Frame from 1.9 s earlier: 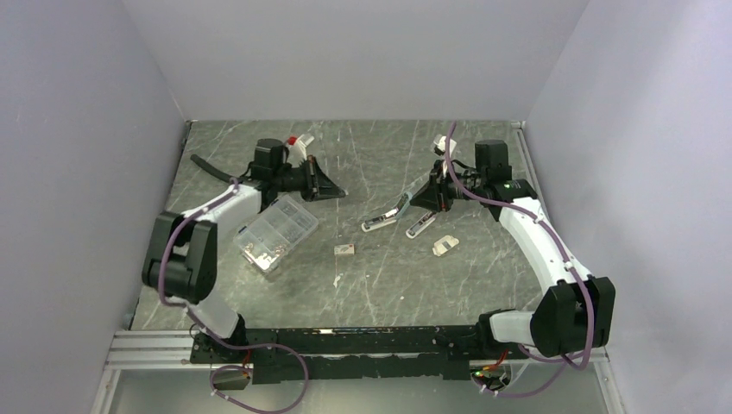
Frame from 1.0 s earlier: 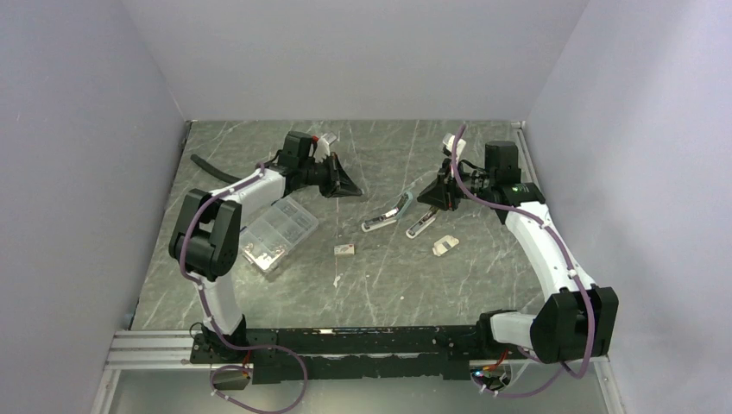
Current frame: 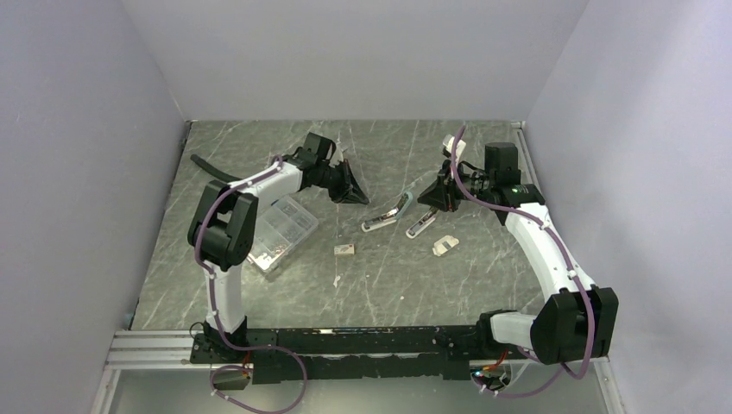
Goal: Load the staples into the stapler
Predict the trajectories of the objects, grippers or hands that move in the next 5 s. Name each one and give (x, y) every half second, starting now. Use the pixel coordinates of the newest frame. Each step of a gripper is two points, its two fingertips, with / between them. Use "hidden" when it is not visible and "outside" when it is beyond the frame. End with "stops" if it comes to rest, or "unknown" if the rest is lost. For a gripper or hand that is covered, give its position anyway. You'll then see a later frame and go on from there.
small strip of staples: (369, 204) (371, 212) (371, 218) (366, 210) (363, 204) (360, 202) (359, 201) (360, 201) (362, 202) (367, 208) (372, 213)
robot's left gripper: (368, 202)/(368, 202) (370, 216)/(370, 216) (370, 219)/(370, 219) (367, 208)/(367, 208) (361, 202)/(361, 202) (358, 200)/(358, 200) (357, 200)/(357, 200) (357, 199)/(357, 199) (360, 200)/(360, 200) (367, 204)/(367, 204) (370, 210)/(370, 210)
robot's right gripper: (418, 199)/(420, 196) (419, 200)/(421, 197) (418, 201)/(420, 199) (413, 210)/(421, 202) (398, 198)/(416, 184) (397, 202)/(411, 194) (398, 203)/(406, 199) (397, 194)/(404, 190) (393, 190)/(400, 185) (396, 189)/(403, 184) (395, 201)/(403, 198)

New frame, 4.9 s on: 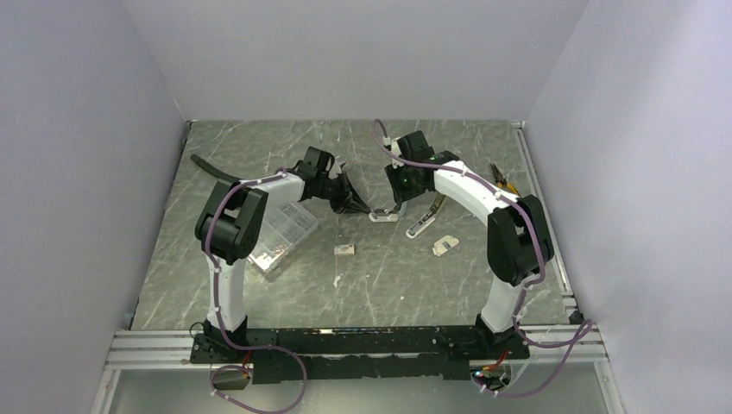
small strip of staples: (372, 213) (371, 213) (374, 188) (383, 190) (387, 203) (387, 205) (384, 212) (379, 221) (374, 230) (370, 231) (366, 229)
robot's left gripper: (370, 211)/(370, 211) (368, 211)/(368, 211) (372, 186)/(372, 186) (383, 187)/(383, 187) (385, 204)/(385, 204) (383, 203)/(383, 203) (385, 204)/(385, 204) (377, 221)/(377, 221) (374, 229)/(374, 229) (369, 230)/(369, 230) (366, 228)/(366, 228)

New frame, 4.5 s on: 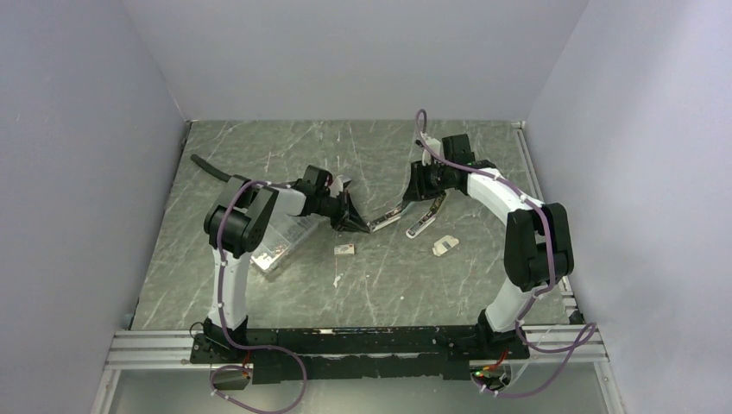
small strip of staples: (369, 231) (365, 229) (365, 226) (370, 222) (375, 218) (373, 219) (372, 218) (372, 214) (372, 215) stops
robot's left gripper: (368, 229)/(368, 229) (365, 228)/(365, 228) (360, 222)/(360, 222) (362, 216)/(362, 216) (374, 217)/(374, 217) (372, 216)/(372, 216) (370, 216)/(370, 216) (369, 212)/(369, 212) (370, 213)/(370, 213) (370, 219)/(370, 219) (371, 219)/(371, 219)

